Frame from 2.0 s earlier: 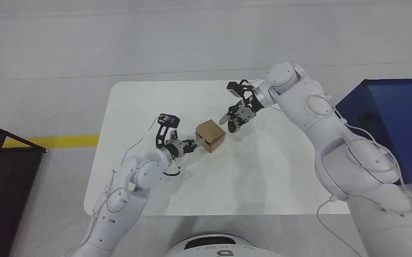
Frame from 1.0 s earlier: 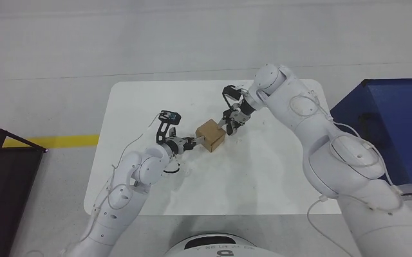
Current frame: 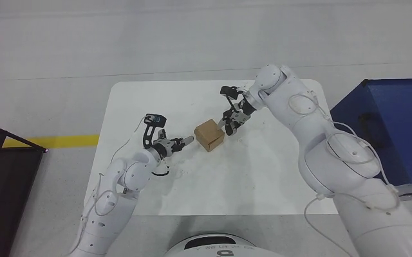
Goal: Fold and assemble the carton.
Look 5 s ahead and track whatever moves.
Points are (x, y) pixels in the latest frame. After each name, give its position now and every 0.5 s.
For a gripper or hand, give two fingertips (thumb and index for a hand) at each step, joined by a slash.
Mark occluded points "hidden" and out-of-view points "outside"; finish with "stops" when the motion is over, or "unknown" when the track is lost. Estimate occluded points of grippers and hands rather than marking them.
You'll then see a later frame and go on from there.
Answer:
brown cardboard carton: (209, 135) (210, 134) (210, 133) (210, 132) (210, 132) (215, 131) (221, 131) (228, 131) stops
robot's left gripper: (166, 133)/(195, 139) (173, 130)/(202, 136) (175, 128)/(204, 134) (170, 126)/(199, 130) (165, 127)/(194, 130) (171, 121)/(202, 125) (189, 116)/(221, 124) (188, 118)/(218, 126) (191, 120)/(221, 130) stops
robot's right gripper: (214, 128)/(226, 132) (213, 128)/(225, 133) (212, 129)/(224, 134) (214, 117)/(228, 125) (214, 113)/(232, 125) (219, 110)/(231, 121) (231, 113)/(239, 122) (235, 121)/(243, 128) (235, 129)/(242, 135) (233, 131)/(241, 137) (233, 132)/(239, 136)

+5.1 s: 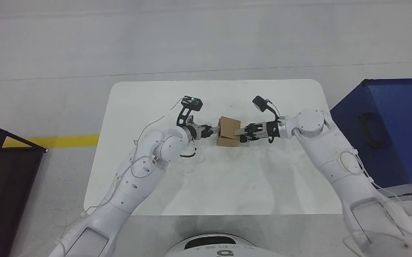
robot's left gripper: (193, 120)/(222, 130) (187, 120)/(217, 128) (190, 121)/(219, 130) (187, 120)/(217, 128) (193, 117)/(223, 125) (192, 117)/(222, 124) (193, 118)/(223, 126) (186, 116)/(214, 122) (168, 123)/(191, 126) stops
robot's right gripper: (233, 132)/(238, 136) (233, 132)/(238, 136) (233, 133)/(238, 137) (233, 135)/(237, 137) (233, 135)/(237, 138) (234, 136)/(237, 138) (232, 133)/(241, 138) (241, 125)/(248, 130) (230, 125)/(230, 126) (227, 129)/(227, 129) (226, 131)/(226, 131)

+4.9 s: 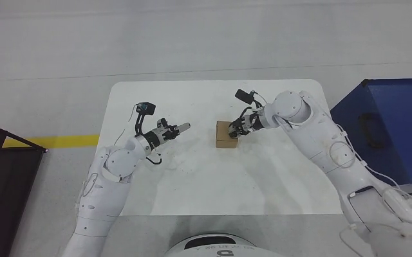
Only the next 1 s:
robot's right gripper: (227, 131)/(227, 132) (246, 128)/(247, 128) (236, 132)/(237, 132)

